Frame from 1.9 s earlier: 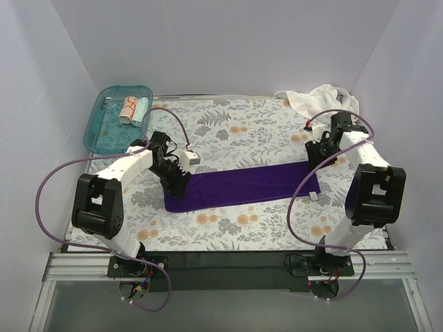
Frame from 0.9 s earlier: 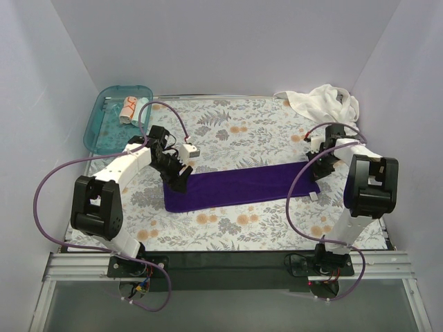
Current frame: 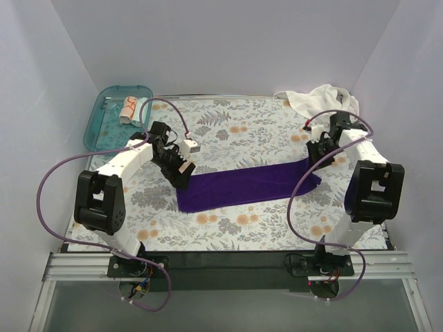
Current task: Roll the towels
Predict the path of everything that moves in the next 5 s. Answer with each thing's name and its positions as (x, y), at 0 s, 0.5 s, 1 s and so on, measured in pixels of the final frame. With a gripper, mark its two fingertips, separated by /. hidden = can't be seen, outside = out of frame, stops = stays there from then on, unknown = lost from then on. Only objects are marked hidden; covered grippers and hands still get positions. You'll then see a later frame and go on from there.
purple towel: (247, 186) (243, 187) (239, 187) (235, 187) (235, 187) (235, 187) (235, 187) (235, 187) (233, 184) (223, 175) (224, 176)
robot's left gripper: (178, 176)/(188, 188) (172, 173)/(185, 185) (172, 173)/(185, 185) (171, 173)/(185, 185) (172, 175)/(184, 187) (175, 179)/(184, 190) (175, 184)/(185, 195) (190, 199)/(193, 207) (186, 185)/(189, 190) (191, 145)/(198, 154) (184, 153)/(192, 158)
robot's right gripper: (308, 171)/(309, 171) (278, 182)/(279, 181) (267, 186)/(268, 186) (262, 185)/(263, 185) (256, 185)/(262, 183) (271, 171)/(272, 170) (254, 180)/(258, 179) (275, 165)/(281, 163) (276, 184)/(281, 182) (263, 201)/(267, 198) (265, 197)/(269, 196)

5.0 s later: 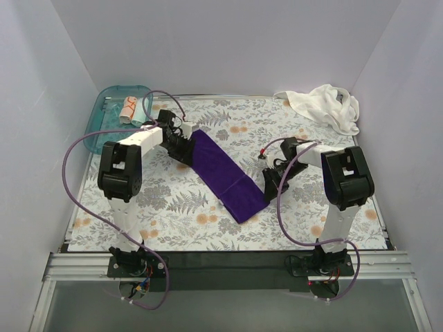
purple towel: (224, 176) (226, 177) (227, 178) (227, 178) (227, 178) (228, 181) (230, 185) (228, 183) stops
robot's left gripper: (186, 162)/(193, 165) (202, 146)/(207, 149) (191, 130)/(204, 147) (210, 199)/(209, 215) (225, 221)/(221, 234) (227, 232)/(227, 234) (228, 231)/(227, 233) (225, 215)/(225, 217) (223, 205)/(223, 206) (222, 204)/(222, 206) (220, 202)/(220, 207)
robot's right gripper: (263, 202)/(265, 201) (247, 221)/(249, 221) (255, 195)/(259, 193) (234, 197)/(236, 196) (235, 206)/(236, 206) (237, 212)/(238, 211) (235, 202)/(238, 200) (235, 206)/(238, 204) (236, 200)/(241, 196) (242, 195)/(246, 193) (244, 209)/(245, 209)

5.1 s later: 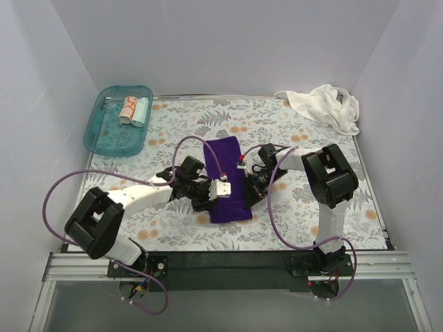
purple towel: (228, 180) (228, 180) (228, 180) (228, 179) (228, 179) (228, 178) (227, 181) (226, 184) (224, 184) (221, 183) (219, 183)
robot's left gripper: (213, 199)/(213, 209) (226, 202)/(223, 220) (230, 208)/(226, 223) (235, 212)/(230, 228) (233, 213)/(231, 219) (235, 213)/(234, 217) (233, 216)/(232, 218) (229, 220)/(229, 221) (229, 219)/(229, 219) (227, 216)/(226, 216) (200, 185)/(200, 189)
robot's right gripper: (243, 209)/(245, 209) (243, 209)/(244, 209) (242, 210)/(243, 210) (242, 210)/(243, 210) (242, 210)/(243, 210) (265, 169)/(275, 162) (271, 170)/(285, 152) (251, 214)/(253, 197) (235, 228)/(235, 209) (232, 219)/(232, 217) (228, 218)/(228, 216)

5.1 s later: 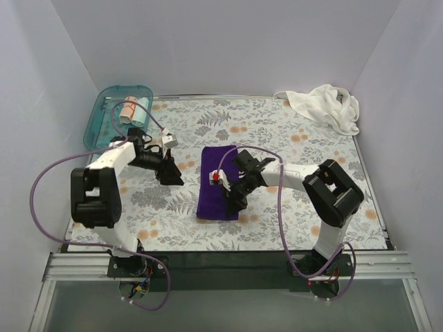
robot's left gripper: (182, 175)/(185, 183) (199, 197)/(196, 219) (216, 205)/(211, 222) (216, 213)/(214, 218) (219, 210)/(217, 214) (218, 208)/(218, 210) (218, 208)/(217, 209) (218, 208)/(217, 209) (205, 190)/(204, 197) (192, 174)/(193, 194) (216, 206)/(210, 225)
robot's right gripper: (226, 216)/(226, 214) (224, 216)/(224, 216) (225, 218)/(225, 218) (226, 214)/(228, 215) (248, 194)/(255, 183) (241, 205)/(246, 185) (227, 221)/(224, 198) (225, 207)/(225, 202) (224, 207)/(224, 204) (222, 208)/(222, 206) (219, 209)/(219, 209)

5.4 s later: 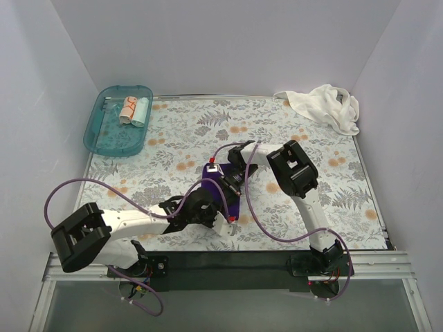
robot's left gripper: (218, 205)/(216, 214) (222, 214)/(220, 221) (222, 209)/(220, 213) (220, 209)/(219, 210) (219, 209)/(218, 210) (215, 205)/(213, 208) (182, 166)/(184, 180) (204, 192)/(200, 215) (215, 203)/(210, 218) (217, 206)/(215, 211) (217, 201)/(216, 204)
robot's right gripper: (222, 212)/(222, 211) (233, 178)/(236, 173) (250, 181)/(253, 173) (242, 199)/(245, 182) (231, 219)/(229, 198) (228, 213)/(227, 209) (225, 213)/(225, 210) (223, 216)/(224, 215) (225, 215)/(226, 215) (237, 195)/(241, 192) (251, 179)/(256, 166)

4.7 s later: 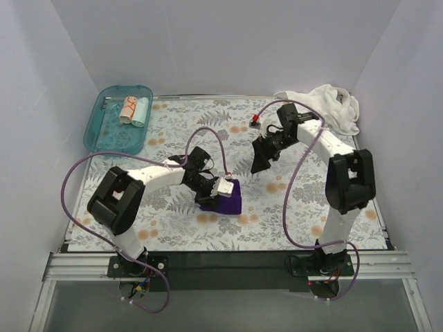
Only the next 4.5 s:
purple towel: (221, 196) (220, 194) (217, 198) (215, 199) (215, 198) (215, 202) (215, 204) (215, 204) stops
robot's left gripper: (217, 204)/(216, 208) (216, 200)/(215, 203) (215, 204)/(214, 205) (212, 203)/(209, 208) (190, 175)/(190, 191) (208, 196)/(204, 216) (213, 200)/(211, 210) (215, 202)/(213, 210) (217, 198)/(216, 205) (217, 198)/(216, 204)
robot's right gripper: (251, 172)/(256, 164) (242, 198)/(245, 181) (227, 208)/(225, 190) (222, 202)/(222, 200) (222, 201)/(222, 200) (220, 204)/(220, 203) (221, 204)/(221, 203) (244, 186)/(246, 176) (246, 207)/(245, 188) (234, 211)/(231, 193)

